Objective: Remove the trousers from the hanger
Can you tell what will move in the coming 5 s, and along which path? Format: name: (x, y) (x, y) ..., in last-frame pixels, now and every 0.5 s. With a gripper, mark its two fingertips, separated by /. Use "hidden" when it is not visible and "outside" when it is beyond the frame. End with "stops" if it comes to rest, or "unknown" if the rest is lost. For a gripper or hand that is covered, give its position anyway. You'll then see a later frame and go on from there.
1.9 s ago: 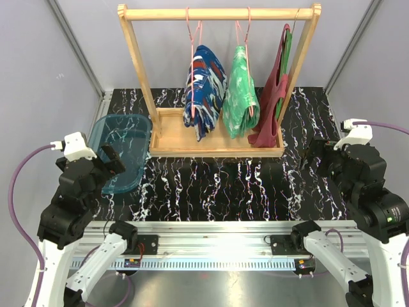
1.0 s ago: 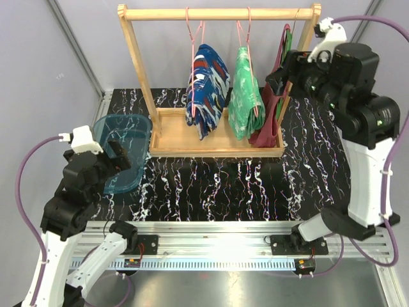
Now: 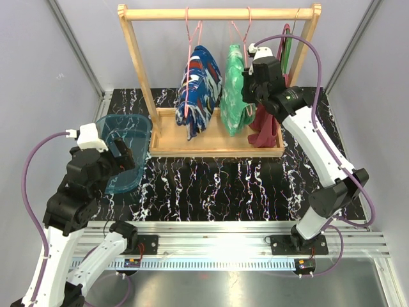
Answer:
green tie-dye trousers: (236, 95) (238, 97) (240, 100) (242, 102) (251, 121) (261, 156) (269, 155) (267, 151) (260, 144) (255, 141) (244, 139)
blue patterned trousers: (199, 92) (192, 94) (189, 96) (193, 95) (192, 95) (201, 90) (193, 94) (194, 93) (199, 92) (189, 95) (200, 93)
pink wire hanger: (242, 62) (244, 62) (246, 61) (249, 59) (255, 75) (264, 103) (269, 105) (270, 103) (267, 105) (267, 108) (257, 119)
robot's left gripper: (103, 156)/(130, 150) (108, 154)/(135, 149) (119, 146)/(145, 143) (141, 120)/(167, 123) (209, 123)/(235, 141) (248, 139)/(271, 161) (258, 147)/(281, 169) (258, 146)/(278, 161) (256, 141)/(269, 147) (259, 138)/(261, 139) (239, 126)/(241, 127)
robot's right gripper: (242, 92)/(247, 92) (245, 85)/(248, 85) (247, 81)/(249, 81) (249, 72)/(250, 71) (257, 89)/(258, 89) (267, 126)/(269, 125) (273, 127)/(275, 127) (274, 126)/(276, 126) (268, 127)/(270, 127) (270, 130)/(272, 129) (263, 140)/(264, 140)

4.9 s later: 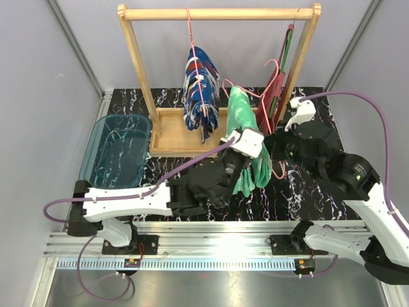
green tie-dye trousers: (248, 142) (217, 121) (166, 109) (94, 118) (94, 147) (103, 152) (111, 151) (117, 152) (118, 154) stops
blue patterned trousers: (201, 93) (194, 94) hidden (196, 93) (193, 94) (199, 92) (197, 93) (199, 94) stops
pink wire hanger: (258, 117) (255, 135) (253, 140) (249, 137) (245, 136) (247, 136) (245, 136) (243, 134) (243, 128) (240, 118) (242, 94)
robot's left gripper: (243, 128)/(245, 129) (211, 104)/(214, 105) (146, 72)/(150, 73) (74, 85)/(77, 84) (72, 127)/(74, 127) (97, 130)/(98, 130) (117, 128)/(118, 129) (116, 127)/(135, 134) (102, 124)/(127, 121) (120, 144)/(137, 138) (114, 144)/(134, 134)
robot's right gripper: (264, 139)/(265, 139) (260, 156)/(261, 156) (259, 159)/(261, 159) (255, 157)/(256, 157) (250, 156)/(252, 155) (253, 157)/(254, 156) (253, 157)/(254, 156) (252, 155)/(253, 155) (251, 151)/(253, 150) (250, 143)/(251, 142) (245, 116)/(247, 116)

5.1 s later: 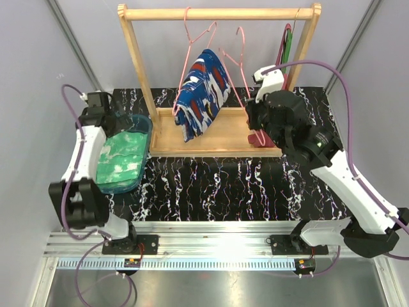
pink wire hanger: (243, 86) (257, 56) (256, 63) (255, 64) (255, 63) (258, 63) (256, 63) stops
robot's left gripper: (107, 137)/(127, 127) (87, 146)/(111, 131) (85, 151)/(110, 138) (86, 150)/(112, 138) (80, 149)/(106, 136) (84, 153)/(109, 140) (86, 153)/(111, 140) (88, 154)/(113, 142) (90, 154)/(115, 142) stops
robot's right gripper: (247, 108)/(249, 107) (259, 78)/(261, 78) (253, 83)/(263, 83) (250, 73)/(279, 71) (201, 85)/(230, 82) (173, 87)/(200, 84) (184, 93)/(191, 91) (190, 89)/(196, 87) (196, 86)/(197, 86) (198, 85)/(201, 84) (197, 90)/(199, 89)

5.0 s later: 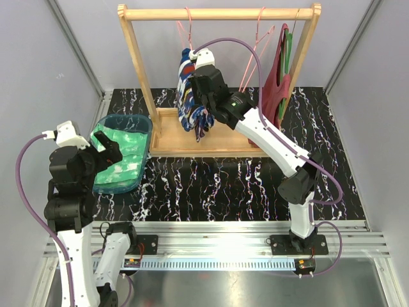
blue patterned trousers: (195, 93) (199, 100) (205, 102) (201, 120) (200, 117) (200, 116) (202, 117) (201, 123) (202, 125) (203, 125) (206, 125)
pink wire hanger: (192, 61) (195, 59) (201, 59) (194, 76) (196, 72) (195, 71) (197, 75) (200, 84) (198, 86) (199, 85) (202, 84)
robot's left gripper: (92, 153)/(117, 143) (104, 147)/(128, 140) (160, 132)/(181, 136) (194, 126)/(218, 144) (193, 125)/(214, 137) (188, 126)/(212, 139) (195, 127)/(207, 133) (187, 126)/(201, 132) (188, 124)/(208, 132) (194, 125)/(212, 132) (201, 126)/(205, 127)
robot's right gripper: (197, 90)/(199, 89) (202, 85)/(204, 84) (206, 82)/(208, 81) (206, 101)/(208, 100) (206, 102)/(209, 101) (204, 102)/(206, 101) (204, 102)/(207, 101) (206, 104)/(208, 103) stops

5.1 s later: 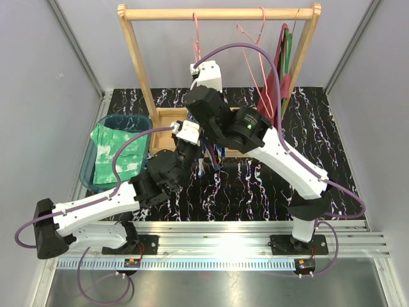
blue patterned trousers: (206, 125) (198, 135) (194, 131) (162, 114) (118, 120) (94, 136) (88, 147) (106, 148) (109, 148) (112, 147) (117, 148)
pink wire hanger: (203, 83) (202, 97) (209, 108) (219, 121) (224, 122) (225, 116) (226, 111) (227, 107) (227, 106) (227, 105) (225, 100)
robot's left gripper: (202, 125)/(202, 125) (194, 128)/(194, 128) (175, 122)/(175, 122) (135, 102)/(136, 101) (89, 100)/(90, 100) (54, 116)/(54, 116) (99, 125)/(99, 125) (121, 128)/(121, 128) (130, 129)/(131, 129) (133, 124)/(153, 127) (106, 136)/(125, 127)
robot's right gripper: (206, 105)/(208, 104) (204, 119)/(206, 119) (210, 131)/(212, 131) (221, 144)/(223, 144) (226, 145)/(228, 145) (229, 142)/(231, 141) (230, 134)/(232, 133) (231, 133)/(233, 133) (231, 133)/(233, 133) (231, 132)/(233, 132) (230, 128)/(232, 128)

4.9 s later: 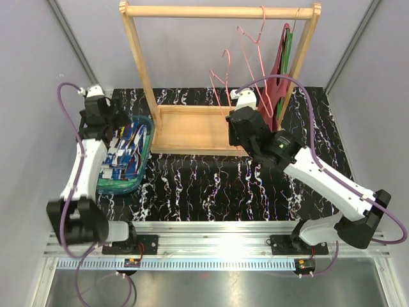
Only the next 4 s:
pink wire hanger: (226, 102) (219, 83) (218, 61) (219, 58) stops
robot's left gripper: (104, 126)/(124, 117) (114, 151)/(128, 137) (104, 146)/(120, 130) (88, 147)/(114, 136) (88, 153)/(117, 147) (90, 166)/(119, 161) (93, 169)/(120, 164) stops
robot's right gripper: (231, 129)/(233, 129) (229, 112)/(231, 111) (222, 86)/(224, 86) (221, 92)/(223, 92) (229, 104)/(259, 98) (290, 139)/(323, 137) (300, 159)/(332, 159) stops

